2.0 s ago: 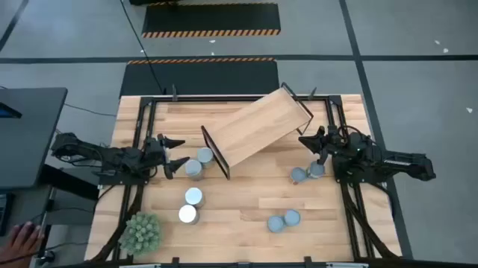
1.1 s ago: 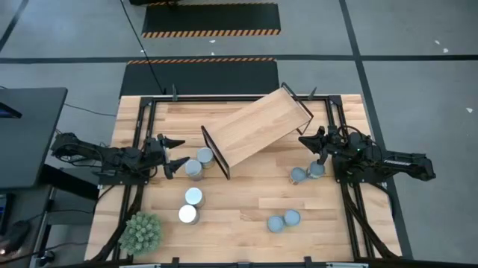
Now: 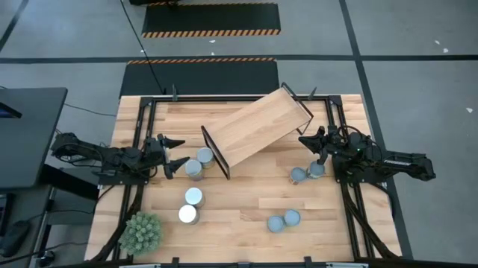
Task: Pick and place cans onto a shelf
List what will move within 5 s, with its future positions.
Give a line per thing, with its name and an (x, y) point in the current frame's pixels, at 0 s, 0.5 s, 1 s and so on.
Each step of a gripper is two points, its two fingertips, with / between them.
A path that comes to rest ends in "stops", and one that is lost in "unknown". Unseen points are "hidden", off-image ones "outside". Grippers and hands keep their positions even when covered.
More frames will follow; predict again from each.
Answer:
robot's left gripper: (185, 142)/(190, 157) (185, 142)/(190, 157) (185, 142)/(190, 157) (182, 136)/(179, 143) (180, 134)/(174, 139) (176, 128)/(173, 131) (172, 123)/(167, 130) (175, 121)/(175, 129) (181, 124)/(182, 133) (184, 125)/(187, 136) (182, 124)/(187, 135)
robot's right gripper: (298, 138)/(298, 137) (298, 138)/(298, 137) (299, 137)/(299, 137) (312, 119)/(312, 119) (319, 115)/(318, 115) (320, 115)/(319, 115) (315, 115)/(315, 115) (301, 126)/(301, 125) (302, 143)/(302, 143) (307, 157)/(308, 154) (313, 166)/(314, 153)

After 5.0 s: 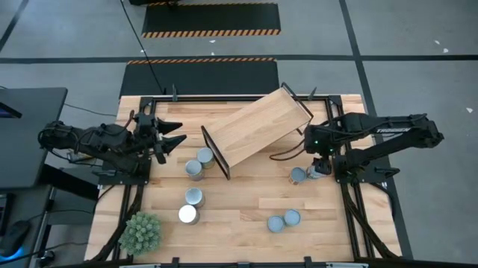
tin can with pale label: (316, 170) (316, 170) (316, 170) (315, 170) (314, 170) (312, 170) (310, 165) (307, 161) (302, 142) (297, 121) (297, 116)
robot's left gripper: (182, 124)/(187, 135) (181, 121)/(186, 132) (186, 133)/(192, 143) stops
robot's right gripper: (313, 166)/(314, 153) (309, 169)/(307, 156) (310, 173)/(308, 160) (317, 175)/(312, 156) (315, 177)/(312, 158) (317, 180)/(317, 162) (313, 179)/(313, 165) (310, 171)/(310, 158) (306, 155)/(309, 142) (299, 128)/(303, 115) (297, 120)/(299, 106)

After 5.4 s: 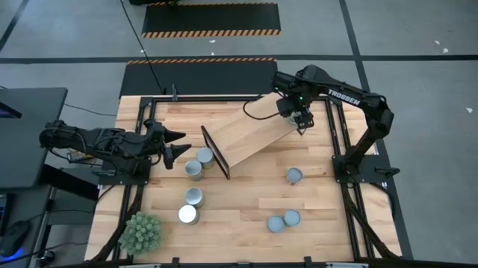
robot's right gripper: (299, 121)/(295, 107) (299, 123)/(295, 108) (301, 124)/(297, 107) (304, 119)/(299, 102) (306, 119)/(304, 100) (288, 137)/(288, 118) (290, 167)/(287, 148) (292, 179)/(291, 161) (291, 184)/(286, 166) (293, 186)/(287, 168) (293, 184)/(288, 171)

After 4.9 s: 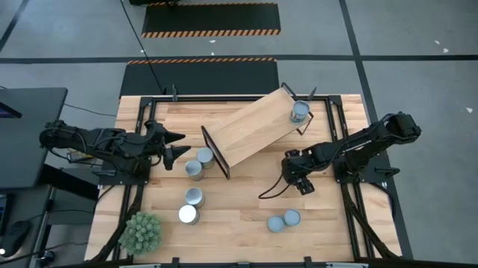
robot's right gripper: (293, 184)/(288, 171) (291, 174)/(286, 161) (284, 156)/(285, 142) (270, 141)/(275, 128) (272, 127)/(280, 116) (274, 128)/(284, 114) (271, 122)/(280, 107) (269, 117)/(276, 102) (275, 115)/(283, 100) (263, 123)/(269, 107) (259, 163)/(257, 145)

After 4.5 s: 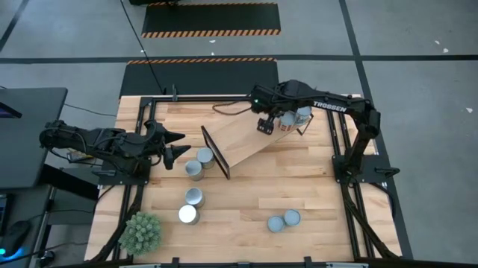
tin can with green label: (291, 218) (291, 218) (291, 218) hidden hidden hidden hidden hidden hidden (273, 140) (272, 136)
robot's right gripper: (263, 123)/(269, 107) (259, 163)/(257, 145) (270, 196)/(265, 177) (288, 216)/(282, 198) (296, 227)/(285, 210) (295, 227)/(286, 210) (295, 223)/(286, 209) (290, 207)/(288, 193) (273, 173)/(280, 160) (264, 141)/(276, 133) (264, 136)/(277, 128)

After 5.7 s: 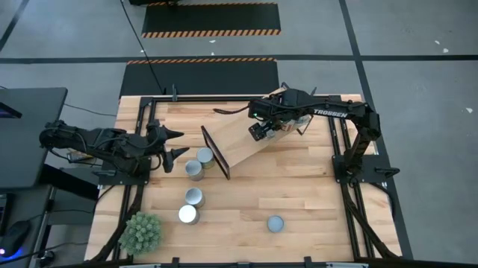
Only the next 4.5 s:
robot's left gripper: (184, 134)/(190, 147) (184, 134)/(190, 147) (184, 134)/(190, 147) (184, 134)/(190, 147) (187, 139)/(191, 152) (192, 146)/(192, 159) (195, 135)/(196, 144) (203, 138)/(206, 144) (205, 144)/(206, 151) (205, 145)/(206, 152)
robot's right gripper: (260, 132)/(275, 123) (262, 123)/(277, 112) (265, 121)/(280, 110) (246, 126)/(256, 112) (228, 149)/(232, 132) (234, 178)/(234, 157) (258, 197)/(262, 176) (269, 227)/(270, 206) (268, 232)/(265, 212) (277, 232)/(271, 213)

